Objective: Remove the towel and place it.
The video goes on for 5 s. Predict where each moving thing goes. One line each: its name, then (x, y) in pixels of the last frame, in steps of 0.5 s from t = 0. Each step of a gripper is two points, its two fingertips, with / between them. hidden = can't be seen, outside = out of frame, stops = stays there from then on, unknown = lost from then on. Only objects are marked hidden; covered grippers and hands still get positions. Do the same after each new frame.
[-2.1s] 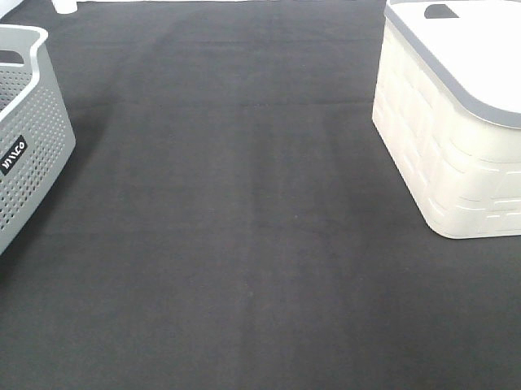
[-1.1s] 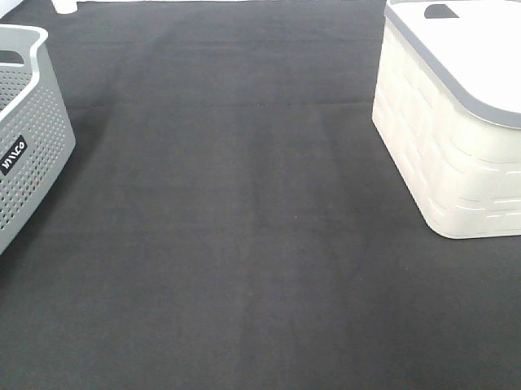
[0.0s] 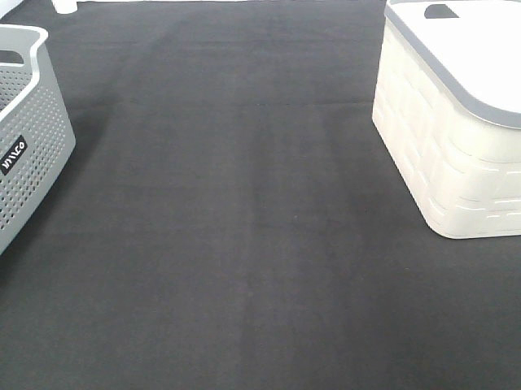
grey-purple towel: hidden hidden hidden hidden hidden hidden (111, 67) (177, 71) (211, 82) (222, 80) (219, 82)
right gripper: outside outside outside outside outside outside outside outside (418, 122)/(422, 116) (308, 95)/(325, 83) (219, 129)/(241, 103)

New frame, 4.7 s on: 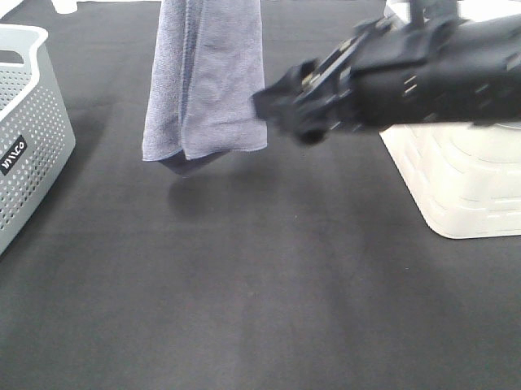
grey-purple towel: (208, 85) (228, 80) (220, 78) (232, 73) (229, 79) (233, 78) (229, 79) (229, 79) (221, 88) (229, 97) (229, 106)
right gripper: (254, 106)/(281, 86) (188, 150)/(205, 118) (181, 125)/(208, 89) (177, 97)/(208, 65) (186, 101)/(220, 70) (207, 111)/(248, 81) (213, 115)/(255, 84) (214, 127)/(265, 94) (221, 154)/(265, 110) (271, 149)/(291, 92) (295, 147)/(305, 86)

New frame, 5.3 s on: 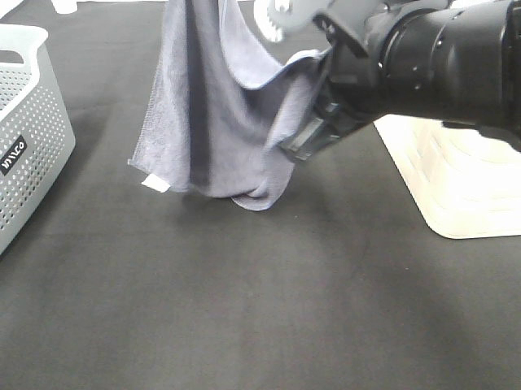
grey-purple towel: (224, 112) (216, 122) (208, 133) (213, 139) (236, 138) (256, 124) (268, 102) (276, 78) (265, 67) (256, 59) (247, 55)
right gripper: (285, 149)/(303, 93) (239, 171)/(268, 132) (193, 193)/(233, 170) (220, 223)/(223, 196) (289, 204)/(295, 166) (342, 142)/(352, 109) (375, 70)/(375, 52) (392, 31)/(388, 21) outside outside outside

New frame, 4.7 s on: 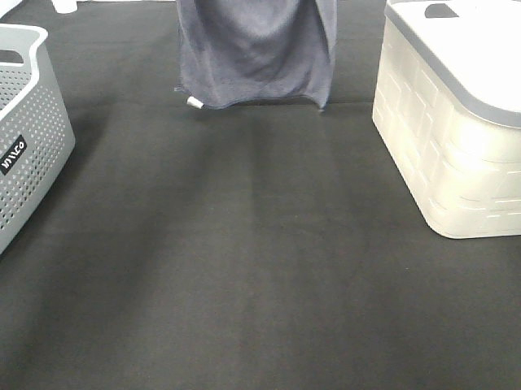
grey-purple towel: (256, 50) (245, 68) (254, 119) (254, 131) (251, 149) (245, 171) (239, 191) (234, 209) (235, 222) (239, 231) (241, 232)
left gripper: outside outside (174, 89)/(180, 87) (165, 134)/(171, 132) (147, 161)/(153, 158) (128, 180)/(135, 177) (113, 207)/(120, 203) (100, 238)/(106, 234) (100, 258)/(91, 245) (94, 280)/(71, 259) (110, 264)/(78, 246)
right gripper: outside outside (329, 106)/(324, 102) (335, 129)/(332, 124) (338, 173)/(340, 168) (342, 226)/(345, 221) (341, 262)/(346, 257) (339, 289)/(344, 284) (330, 305)/(351, 289) (323, 299)/(360, 274) (327, 245)/(373, 224)

